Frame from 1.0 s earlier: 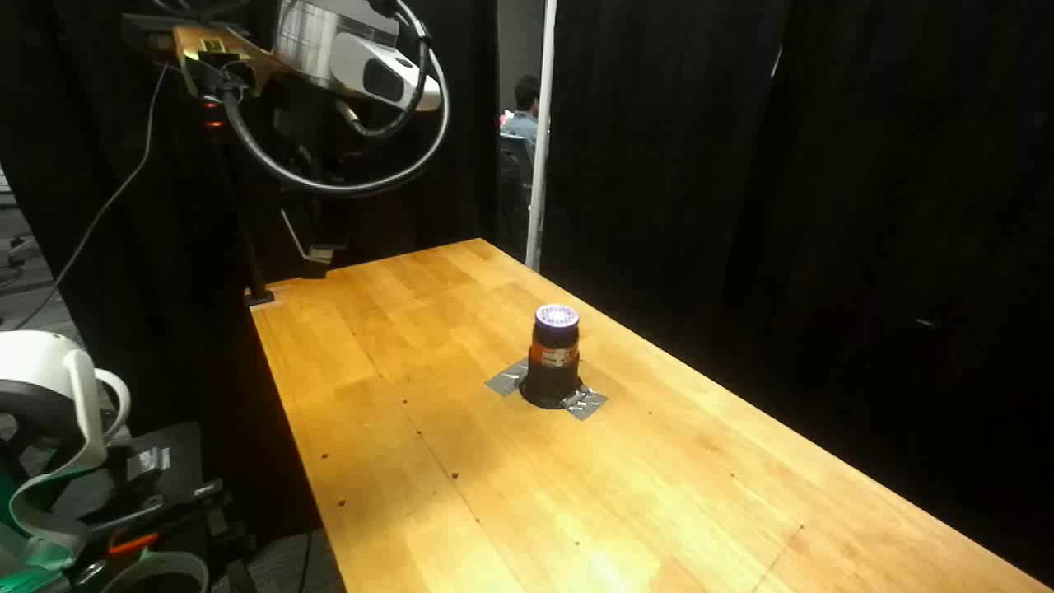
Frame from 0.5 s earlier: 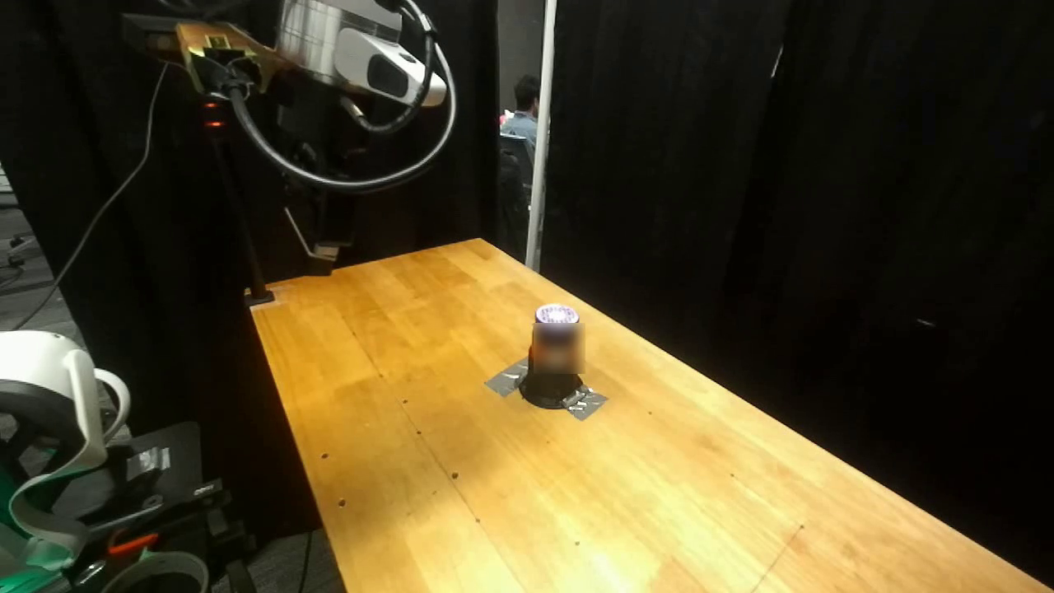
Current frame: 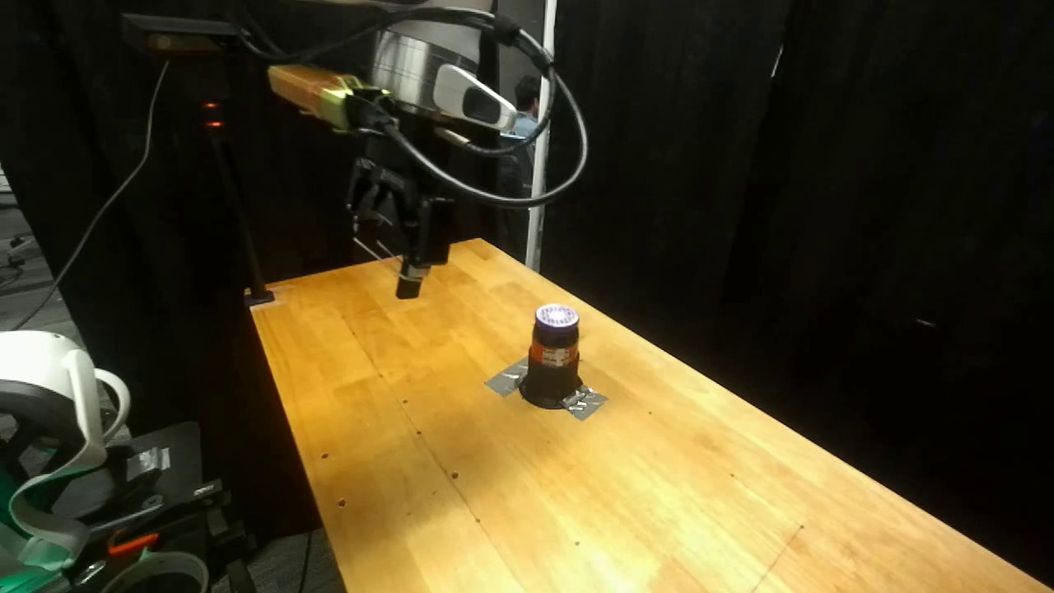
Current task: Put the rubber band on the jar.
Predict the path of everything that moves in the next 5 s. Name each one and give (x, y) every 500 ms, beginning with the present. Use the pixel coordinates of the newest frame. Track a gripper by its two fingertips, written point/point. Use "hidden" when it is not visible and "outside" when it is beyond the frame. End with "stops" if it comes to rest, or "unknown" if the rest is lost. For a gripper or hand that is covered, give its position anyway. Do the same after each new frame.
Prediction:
thin rubber band: (389, 257) (481, 260) (538, 272) (556, 292) (567, 306) (563, 316) (556, 322) (556, 330) (555, 338) (550, 350) (547, 355)
gripper: (404, 296)/(363, 260) (508, 291)/(458, 263) (562, 299)/(514, 273) (578, 319)/(533, 293) (593, 334)/(547, 309) (582, 346)/(534, 322) (578, 351)/(528, 328) (582, 354)/(532, 331) (579, 365)/(527, 340) (558, 377)/(523, 359) (530, 375)/(524, 371)

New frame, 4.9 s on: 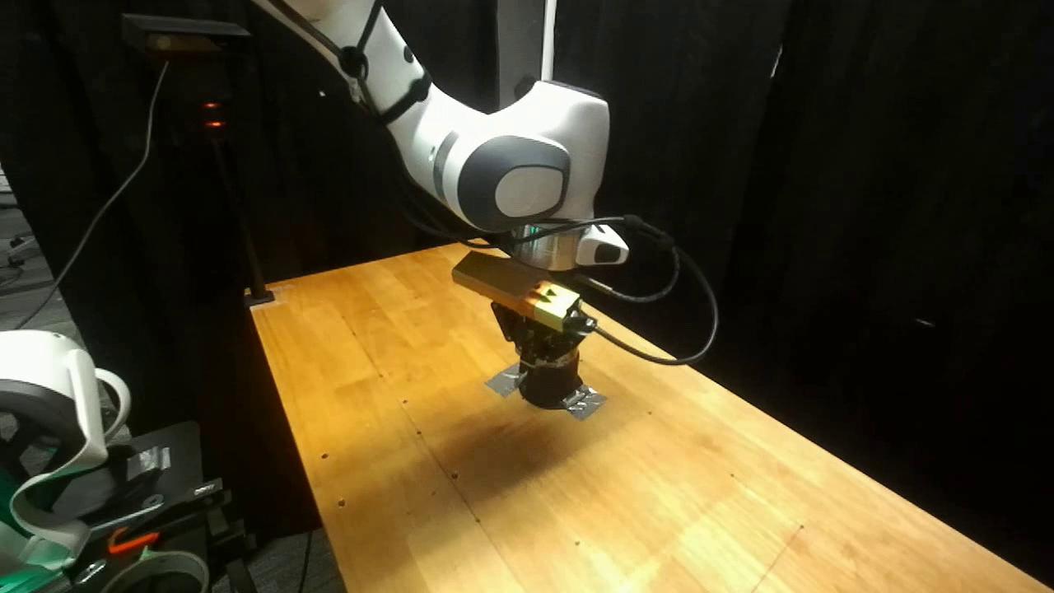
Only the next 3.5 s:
gripper: (533, 375)/(524, 370) (529, 370)/(521, 366) (527, 356)/(519, 352) (515, 353)/(507, 351) (513, 361)/(505, 360) (543, 309)/(534, 307) (529, 350)/(512, 344) (528, 365)/(484, 345)

